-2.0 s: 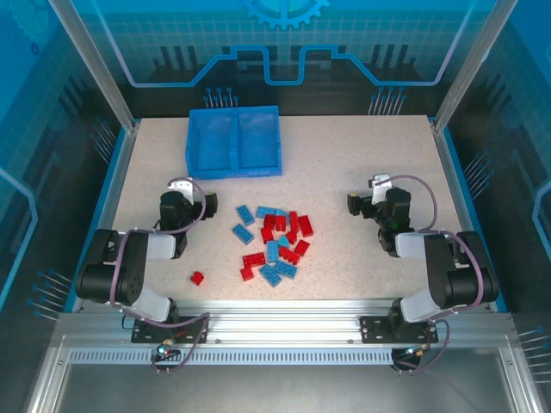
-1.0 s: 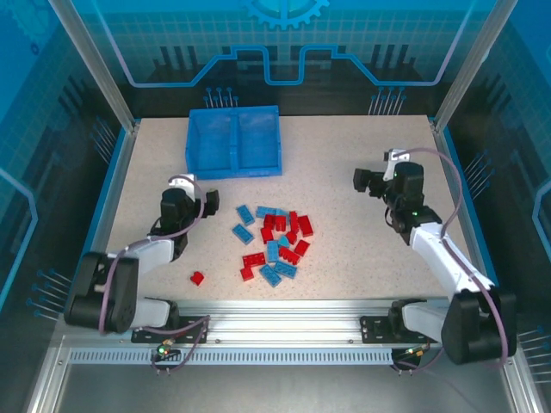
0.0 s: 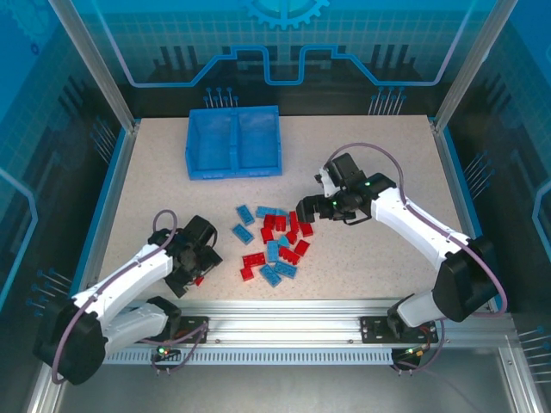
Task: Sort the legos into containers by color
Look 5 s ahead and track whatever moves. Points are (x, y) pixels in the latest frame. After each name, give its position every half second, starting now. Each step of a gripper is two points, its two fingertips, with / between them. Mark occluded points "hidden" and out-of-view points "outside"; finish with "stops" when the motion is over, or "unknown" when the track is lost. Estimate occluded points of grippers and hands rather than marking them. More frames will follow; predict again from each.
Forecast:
small red lego brick: (197, 278) (197, 278) hidden hidden (215, 154) stops
robot's left gripper: (186, 287)/(212, 266) (192, 286)/(208, 270) (193, 279)/(201, 272) (195, 160)/(203, 153) (206, 153)/(214, 146) (202, 143)/(212, 134) (181, 175)/(198, 173) (199, 213)/(221, 234) (201, 212)/(223, 237) (197, 201)/(222, 225) (196, 201)/(222, 221)
robot's right gripper: (302, 216)/(330, 213) (293, 215)/(321, 211) (265, 227)/(289, 217) (270, 206)/(297, 196) (284, 207)/(313, 199) (282, 207)/(311, 198) (245, 205)/(265, 196) (238, 215)/(251, 207) (241, 213)/(248, 208) (245, 141)/(253, 138) (245, 157)/(255, 152)

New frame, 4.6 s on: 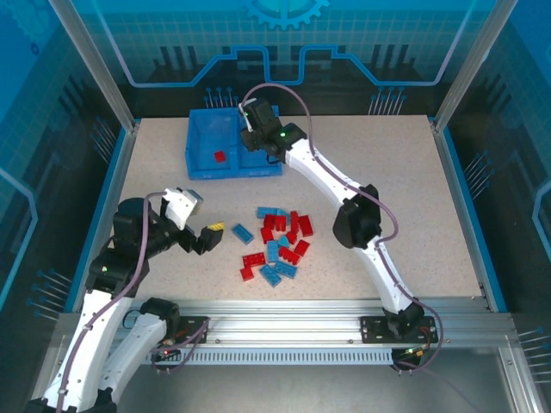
red lego brick: (281, 223) (281, 223) (281, 223) (281, 223) (281, 223) (278, 221) (276, 216) hidden (209, 144) stops
robot's left gripper: (196, 200)/(222, 223) (195, 200)/(222, 220) (205, 202)/(231, 214) (250, 209)/(277, 210) (268, 219)/(289, 219) (274, 220)/(284, 220) (271, 201)/(281, 202) (213, 135)/(223, 133) (202, 137)/(210, 135) (201, 141)/(215, 138) (201, 127)/(217, 124)
robot's right gripper: (247, 136)/(255, 132) (243, 157)/(256, 151) (248, 146)/(262, 140) (319, 176)/(340, 176) (327, 212)/(349, 214) (327, 212)/(349, 214) (323, 207)/(344, 211) (324, 202)/(346, 207) (327, 201)/(349, 206) (327, 201)/(349, 206) (289, 199)/(312, 196)

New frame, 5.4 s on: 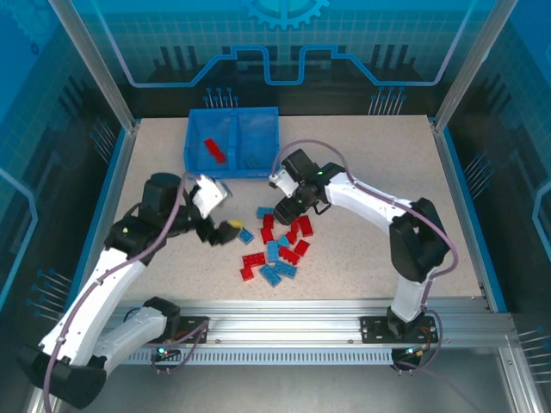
robot's left gripper: (224, 197)/(241, 222) (227, 230)/(232, 266) (230, 229)/(235, 265) (219, 204)/(239, 233) (199, 200)/(229, 211) (206, 230)/(228, 212) (227, 240)/(247, 220) (241, 241)/(250, 233) (241, 177)/(249, 173) (246, 134)/(254, 132) (246, 136)/(260, 133)
robot's right gripper: (281, 216)/(296, 201) (277, 219)/(282, 211) (275, 201)/(279, 194) (248, 135)/(255, 130) (246, 157)/(257, 151) (247, 144)/(262, 135) (270, 198)/(292, 182) (275, 212)/(298, 198) (276, 200)/(301, 188) (289, 197)/(316, 186) (293, 195)/(321, 185)

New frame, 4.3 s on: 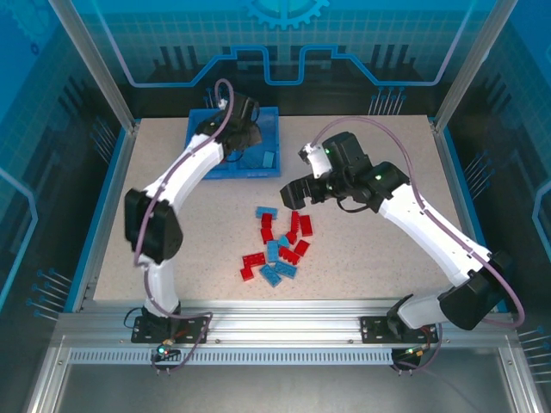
red lego brick: (266, 221) (266, 221) (266, 221) (266, 221) (266, 221) hidden hidden (207, 157) stops
robot's left gripper: (243, 138)/(252, 135) (246, 140)/(258, 137) (242, 131)/(257, 127) (252, 206)/(268, 207) (259, 221)/(273, 222) (259, 209)/(268, 211) (196, 134)/(205, 132) (200, 153)/(212, 151) (200, 137)/(212, 133) (209, 193)/(228, 212) (217, 222)/(228, 256)
robot's right gripper: (285, 195)/(311, 183) (293, 196)/(320, 185) (294, 195)/(322, 185) (296, 209)/(323, 200) (297, 211)/(324, 203) (297, 213)/(324, 205) (296, 210)/(323, 202) (299, 207)/(326, 199) (286, 209)/(313, 199) (263, 214)/(278, 195) (268, 220)/(272, 214)

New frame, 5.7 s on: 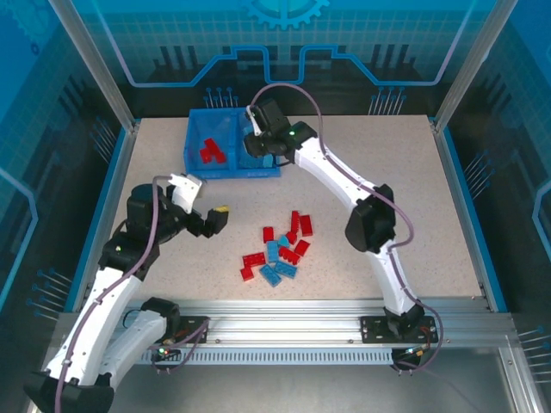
red lego brick: (268, 235) (268, 235) (268, 235) (268, 235) (268, 235) (257, 223) hidden hidden (220, 138) stops
robot's left gripper: (199, 190)/(226, 208) (197, 187)/(226, 196) (200, 201)/(227, 196) (236, 231)/(264, 228) (259, 234)/(277, 231) (255, 229)/(264, 227) (206, 147)/(215, 143) (204, 135)/(214, 131) (204, 134)/(216, 127) (220, 165)/(239, 177) (226, 222)/(235, 256)
robot's right gripper: (251, 145)/(257, 143) (243, 151)/(256, 149) (243, 127)/(261, 124) (287, 179)/(311, 175) (303, 215)/(328, 211) (300, 219)/(322, 216) (298, 210)/(321, 208) (304, 206)/(327, 203) (306, 205)/(331, 203) (286, 220)/(303, 218) (264, 244)/(276, 239)

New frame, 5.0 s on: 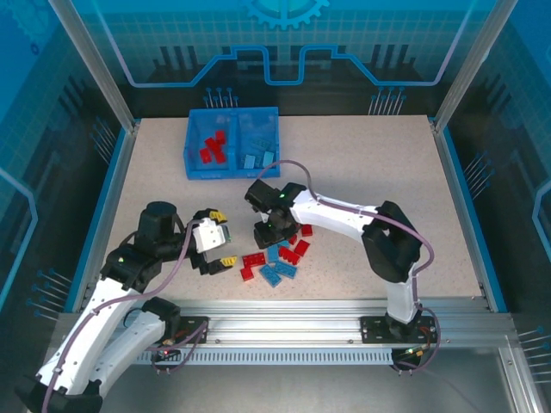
blue lego brick: (272, 251) (272, 251) (275, 252) (272, 229) (264, 190) (257, 159) stops
small red lego brick: (247, 274) (247, 274) (227, 288) (219, 293) (219, 293) (219, 293) (219, 293) (219, 294) (219, 285) (216, 239) (213, 168)
robot's left gripper: (226, 222)/(235, 256) (228, 224)/(236, 259) (228, 224)/(236, 260) (227, 223)/(237, 258) (206, 198)/(232, 218) (185, 218)/(213, 205) (194, 282)/(217, 262) (210, 305)/(229, 288) (213, 299)/(224, 290) (215, 254)/(223, 247) (198, 155)/(207, 150)
robot's right gripper: (264, 244)/(276, 239) (266, 247)/(281, 242) (269, 250)/(281, 246) (266, 235)/(273, 233) (258, 148)/(266, 146) (246, 140)/(262, 135) (255, 130)/(281, 120) (271, 162)/(296, 152) (274, 162)/(299, 152) (281, 221)/(302, 213) (279, 213)/(302, 208)

